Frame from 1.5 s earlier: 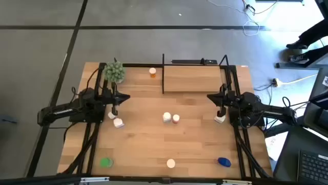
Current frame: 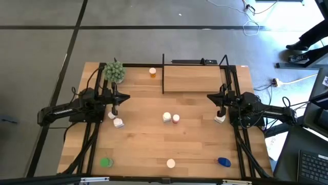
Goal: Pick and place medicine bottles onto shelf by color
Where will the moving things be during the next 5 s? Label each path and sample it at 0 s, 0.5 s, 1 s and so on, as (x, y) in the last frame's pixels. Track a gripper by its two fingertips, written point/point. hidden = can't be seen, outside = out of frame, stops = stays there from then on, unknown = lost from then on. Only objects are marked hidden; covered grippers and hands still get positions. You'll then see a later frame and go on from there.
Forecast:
robot's left gripper: (130, 96)/(130, 97) (130, 96)/(130, 97) (129, 93)/(130, 94) (121, 83)/(122, 83) (128, 82)/(128, 83) (118, 99)/(118, 99) (118, 100)/(118, 100) (118, 100)/(118, 101) (118, 104)/(118, 104) stops

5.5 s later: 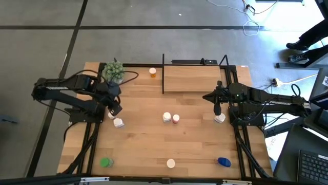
white square medicine bottle: (118, 123) (118, 123) (118, 123) (118, 123) (118, 123) (118, 123) (118, 123) (118, 123) (121, 121) (129, 110) (143, 94)
robot's left gripper: (119, 108)/(119, 109) (115, 112)/(115, 112) (114, 109)/(117, 115) (114, 111)/(118, 121) (117, 115)/(120, 124) (117, 118)/(120, 127) (118, 119)/(122, 127) (119, 120)/(122, 126) (123, 122)/(125, 126) (130, 107)/(132, 112) (140, 85)/(142, 90)

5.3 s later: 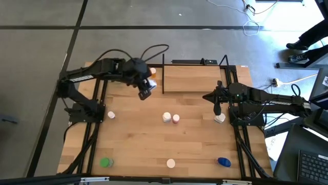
white square medicine bottle: (151, 84) (163, 69) (169, 61) (173, 61) (174, 63) (175, 64) (175, 64) (175, 66) (174, 66) (172, 65) (165, 68)
robot's left gripper: (151, 80)/(153, 85) (163, 65)/(165, 71) (168, 57)/(169, 62) (174, 59)/(175, 64) (174, 60)/(175, 65) (174, 60)/(175, 65) (175, 61)/(175, 66) (176, 63)/(176, 68) (176, 63)/(176, 68) (171, 61)/(172, 67) (162, 63)/(163, 68)
robot's right gripper: (202, 97)/(202, 97) (202, 97)/(202, 97) (201, 89)/(201, 88) (203, 81)/(204, 79) (205, 79)/(208, 72) (201, 76)/(204, 69) (193, 71)/(195, 64) (185, 71)/(187, 65) (180, 71)/(181, 64) (184, 65)/(186, 59) (188, 64)/(190, 58)

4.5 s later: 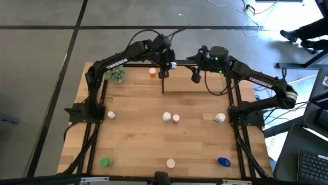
white square medicine bottle: (172, 65) (165, 68) (157, 70) (171, 69) (175, 78) (176, 85) (176, 86) (176, 84) (175, 83) stops
robot's left gripper: (171, 61)/(172, 67) (162, 63)/(163, 68) (156, 67)/(157, 72) (172, 66)/(172, 71) (175, 75)/(175, 80) (176, 84)/(176, 89) (176, 84)/(176, 89) (175, 83)/(175, 88) (174, 82)/(175, 86) stops
robot's right gripper: (184, 65)/(186, 59) (188, 64)/(190, 58) (188, 65)/(191, 59) (189, 64)/(192, 57) (190, 64)/(193, 57) (192, 67)/(195, 61) (194, 71)/(197, 65) (200, 85)/(201, 79) (201, 91)/(201, 85) stops

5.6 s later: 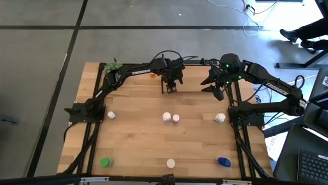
robot's left gripper: (172, 82)/(173, 86) (173, 81)/(174, 86) (173, 79)/(174, 85) (173, 77)/(175, 83) (173, 76)/(175, 82) (173, 71)/(175, 78) (179, 81)/(179, 83) (175, 88)/(175, 88) (176, 85)/(176, 85) (174, 80)/(174, 80) (174, 78)/(174, 78)

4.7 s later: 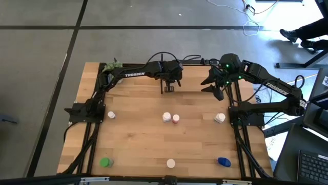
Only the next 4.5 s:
robot's left gripper: (174, 78)/(174, 78) (175, 75)/(175, 75) (171, 64)/(171, 64) (165, 61)/(165, 61) stops
robot's right gripper: (201, 90)/(201, 85) (201, 90)/(200, 84) (190, 85)/(190, 79) (179, 84)/(179, 79) (176, 89)/(176, 83) (174, 87)/(174, 82) (172, 83)/(173, 78) (170, 79)/(171, 73) stops

